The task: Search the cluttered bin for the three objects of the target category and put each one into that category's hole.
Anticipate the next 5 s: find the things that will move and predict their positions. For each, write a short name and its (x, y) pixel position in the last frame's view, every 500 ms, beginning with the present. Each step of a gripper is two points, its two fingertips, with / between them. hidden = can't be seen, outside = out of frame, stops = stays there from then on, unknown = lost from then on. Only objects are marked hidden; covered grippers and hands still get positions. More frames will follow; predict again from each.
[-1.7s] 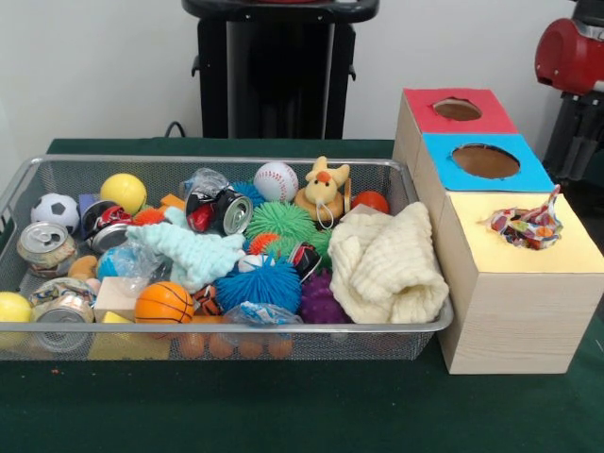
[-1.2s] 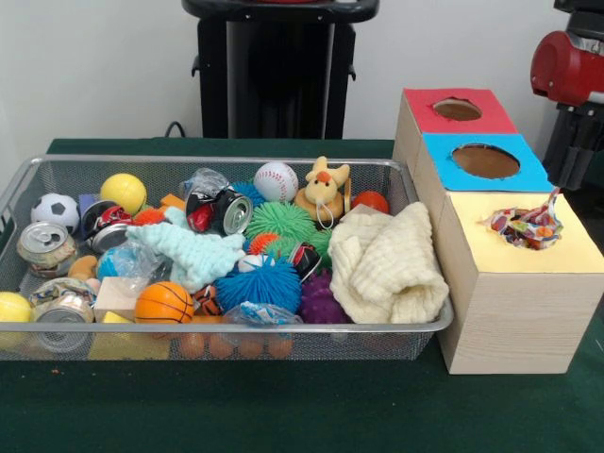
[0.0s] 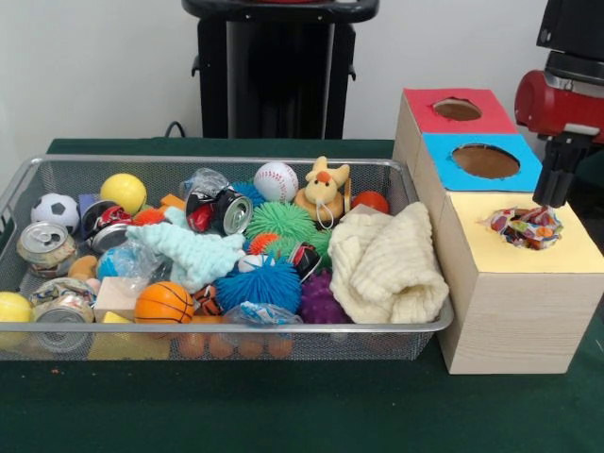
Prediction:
gripper: (546, 205)/(546, 205) (542, 202)/(542, 202) (547, 206)/(547, 206) (548, 204)/(548, 204) (535, 184)/(535, 184) (504, 194)/(504, 194) (501, 208)/(501, 208) (513, 217)/(513, 217) (531, 227)/(531, 227) (533, 237)/(533, 237) (528, 225)/(528, 225)

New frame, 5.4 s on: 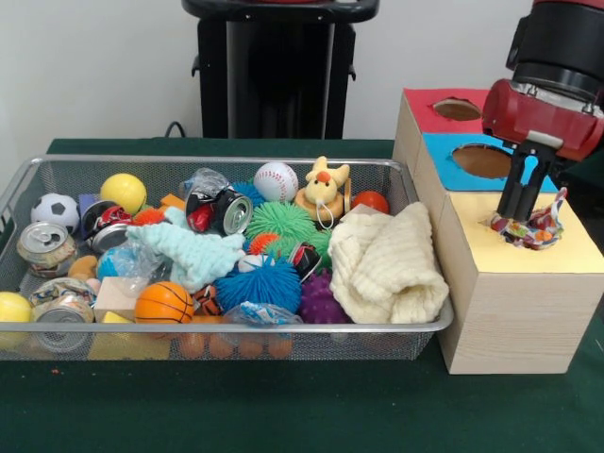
gripper: (511, 217)/(511, 217) (514, 193)/(514, 193) (556, 164)/(556, 164) (570, 170)/(570, 170) (576, 194)/(576, 194) (574, 209)/(574, 209) (565, 214)/(565, 214) (550, 216)/(550, 216) (543, 224)/(543, 224) (547, 236)/(547, 236) (547, 221)/(547, 221)

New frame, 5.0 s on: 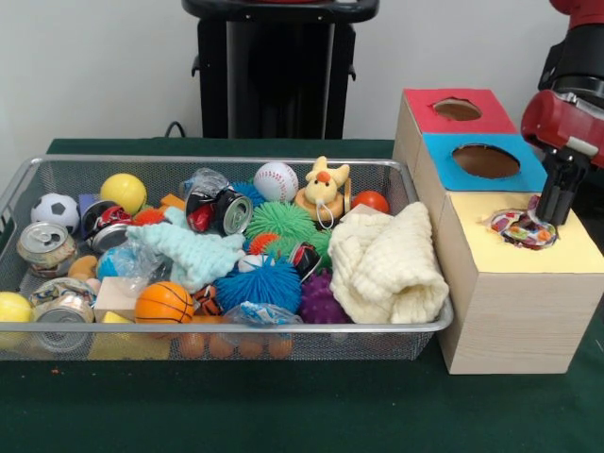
colorful crumpled candy wrapper: (524, 227) (523, 227) (524, 228) (528, 243) hidden hidden hidden (524, 238) stops
gripper: (548, 218)/(548, 218) (541, 216)/(541, 216) (535, 214)/(535, 214) (498, 241)/(498, 241) (497, 270)/(497, 270) (510, 282)/(510, 282) (533, 267)/(533, 267) (519, 214)/(519, 214) (517, 170)/(517, 170) (521, 162)/(521, 162) (527, 191)/(527, 191)

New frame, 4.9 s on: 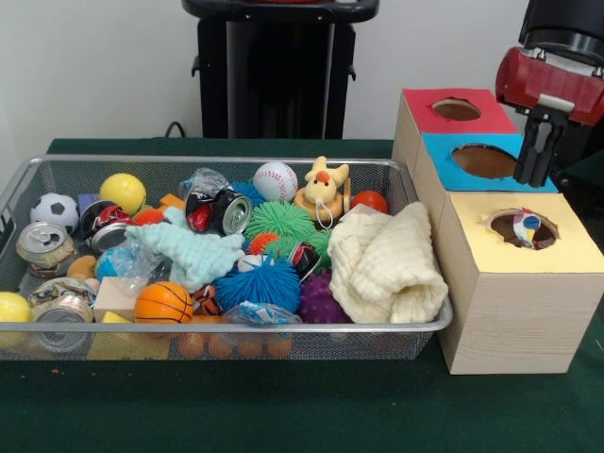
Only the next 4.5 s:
colorful crumpled candy wrapper: (527, 234) (528, 241) (533, 247) hidden hidden hidden hidden hidden (541, 243) (541, 243)
gripper: (525, 182)/(525, 182) (521, 218)/(521, 218) (509, 243)/(509, 243) (525, 276)/(525, 276) (535, 285)/(535, 285) (535, 283)/(535, 283) (530, 261)/(530, 261) (536, 248)/(536, 248) (532, 219)/(532, 219) (536, 178)/(536, 178)

